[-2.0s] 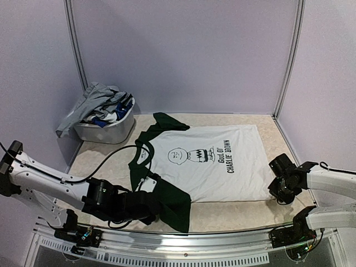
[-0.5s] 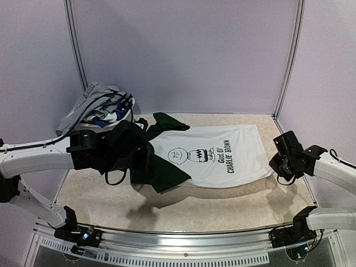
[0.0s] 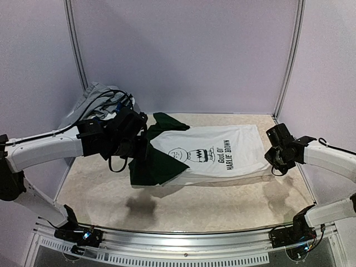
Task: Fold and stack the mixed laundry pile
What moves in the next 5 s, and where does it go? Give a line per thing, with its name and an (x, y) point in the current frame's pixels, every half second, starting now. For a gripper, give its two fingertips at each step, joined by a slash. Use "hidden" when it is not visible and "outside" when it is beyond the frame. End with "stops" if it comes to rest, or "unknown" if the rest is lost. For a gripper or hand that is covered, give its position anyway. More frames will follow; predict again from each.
robot's left gripper: (146, 149)/(146, 149) (148, 145)/(148, 145) (149, 144)/(149, 144) (148, 141)/(148, 141) (148, 141)/(148, 141) (147, 141)/(147, 141) (149, 142)/(149, 142) (153, 137)/(153, 137) (152, 137)/(152, 137) (133, 132)/(148, 132) (140, 153)/(143, 153)
robot's right gripper: (274, 160)/(274, 160) (272, 159)/(272, 159) (271, 157)/(271, 157) (270, 157)/(270, 157) (268, 156)/(269, 156) (267, 154)/(267, 154) (265, 155)/(269, 159) (264, 140)/(274, 150) (265, 137)/(276, 146) (255, 135)/(268, 142) (213, 150)/(222, 151)

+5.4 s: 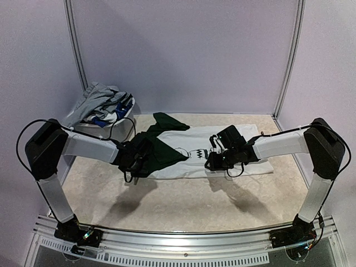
robot's left gripper: (139, 166)/(141, 166) (140, 168)/(141, 168) (140, 168)/(141, 168) (137, 170)/(139, 170) (135, 158)/(136, 158) (136, 162)/(136, 162) (133, 171)/(133, 170) (133, 171)/(133, 171) stops
robot's right gripper: (205, 166)/(210, 166) (207, 163)/(211, 163) (213, 155)/(217, 155) (215, 144)/(219, 144) (192, 125)/(201, 124) (155, 137)/(164, 133) (152, 158)/(160, 154) (156, 162)/(163, 158) (161, 159)/(161, 159) (164, 151)/(165, 150) (179, 133)/(180, 133)

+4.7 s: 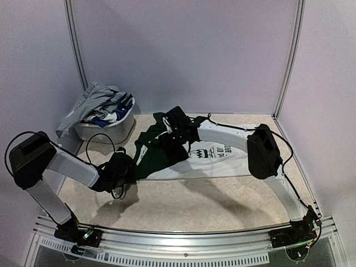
white T-shirt with green sleeves: (199, 151) (200, 151) (200, 151) (200, 151) (200, 151) (200, 151) (200, 151) (200, 151) (200, 151) (200, 154) (198, 160)
robot's left gripper: (130, 171)/(130, 171) (130, 172)/(130, 172) (126, 169)/(130, 169) (121, 162)/(133, 160) (127, 167)/(135, 165) (130, 167)/(137, 166) (133, 170)/(139, 169) (124, 169)/(132, 167) (127, 171)/(132, 170) (132, 168)/(132, 168) (125, 175)/(125, 175)
robot's right gripper: (168, 141)/(169, 141) (183, 129)/(186, 129) (179, 128)/(185, 128) (211, 135)/(224, 137) (260, 161)/(270, 169) (267, 166)/(272, 171) (269, 167)/(269, 167) (269, 167)/(269, 168) (268, 167)/(269, 168) (269, 169)/(269, 169) (277, 173)/(277, 173)

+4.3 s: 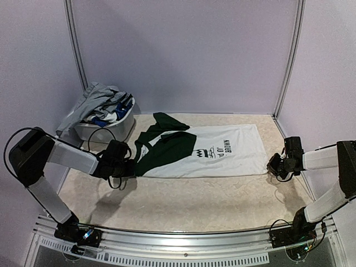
white T-shirt with green sleeves: (200, 151) (199, 157) (197, 164) (196, 170) (196, 179) stops
robot's left gripper: (132, 169)/(132, 169) (128, 166)/(128, 166) (116, 178)/(116, 178) (108, 190)/(109, 190) (94, 181)/(111, 178) (116, 144)/(136, 145) (139, 128)/(154, 127) (148, 134)/(159, 131) (151, 138)/(159, 135) (156, 137)/(159, 136) (158, 134)/(158, 134)
robot's right gripper: (268, 167)/(268, 168) (272, 170)/(273, 170) (284, 175)/(284, 175) (286, 186)/(287, 187) (284, 180)/(290, 189) (266, 152)/(275, 161) (254, 144)/(265, 151) (251, 147)/(262, 154) (249, 147)/(260, 154) (249, 147)/(260, 154) (248, 139)/(259, 146)

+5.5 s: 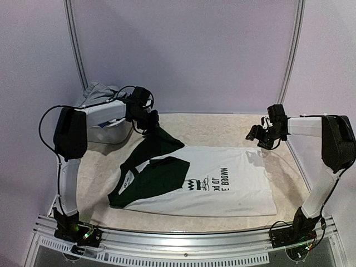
robot's left gripper: (157, 126)/(159, 126) (152, 131)/(158, 129) (143, 128)/(150, 126) (146, 132)/(152, 130) (151, 131)/(151, 131) (151, 118)/(151, 118) (150, 111)/(150, 111) (151, 111)/(151, 111) (149, 105)/(149, 105) (148, 107)/(148, 107) (139, 120)/(139, 120)
robot's right gripper: (246, 138)/(257, 145) (246, 140)/(257, 147) (245, 140)/(256, 147) (244, 143)/(255, 149) (244, 142)/(254, 149) (252, 136)/(263, 142) (254, 144)/(261, 147) (257, 147)/(257, 147) (259, 142)/(259, 143) (262, 143)/(262, 143) (265, 147)/(265, 147)

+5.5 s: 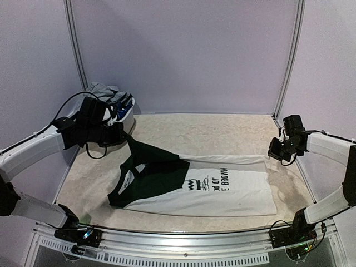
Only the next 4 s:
robot's left gripper: (128, 137)/(128, 137) (124, 149)/(124, 149) (121, 161)/(121, 161) (122, 176)/(122, 176) (121, 179)/(121, 179) (121, 183)/(121, 183) (113, 188)/(128, 187) (111, 184)/(123, 185) (114, 178)/(124, 177)
robot's right gripper: (269, 154)/(269, 154) (270, 160)/(270, 160) (271, 169)/(271, 169) (271, 174)/(271, 174) (272, 174)/(272, 174) (273, 177)/(274, 177) (272, 174)/(277, 178) (227, 138)/(235, 139) (170, 141)/(176, 140)

